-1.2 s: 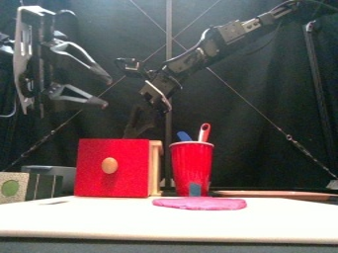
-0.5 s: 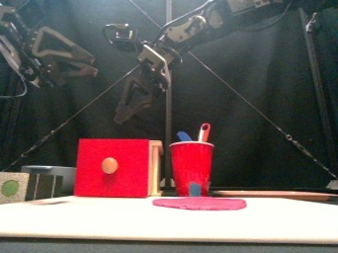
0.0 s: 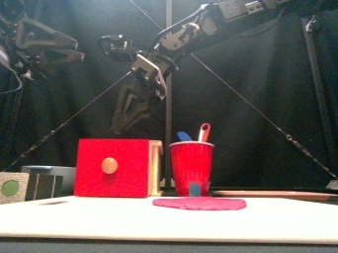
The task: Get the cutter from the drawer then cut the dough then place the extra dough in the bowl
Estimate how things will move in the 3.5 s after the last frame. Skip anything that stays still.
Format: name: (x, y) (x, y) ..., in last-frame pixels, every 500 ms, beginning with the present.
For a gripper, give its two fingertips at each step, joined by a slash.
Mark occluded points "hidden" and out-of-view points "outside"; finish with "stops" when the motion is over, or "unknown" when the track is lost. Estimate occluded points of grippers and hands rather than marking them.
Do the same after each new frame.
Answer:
round metal cutter: hidden hidden hidden hidden hidden hidden (113, 139) (111, 120)
robot's left gripper: (80, 59)/(68, 41) (79, 62)/(67, 44) (78, 64)/(65, 47) (77, 66)/(64, 49) (77, 67)/(64, 50) (77, 68)/(63, 51) (75, 74)/(62, 58) (75, 83)/(62, 67)
robot's right gripper: (113, 119)/(119, 125) (111, 129)/(118, 135) (114, 137)/(120, 141) (115, 148)/(121, 149) (117, 154)/(122, 154) (115, 149)/(118, 149) (110, 119)/(113, 121) (114, 98)/(117, 100)

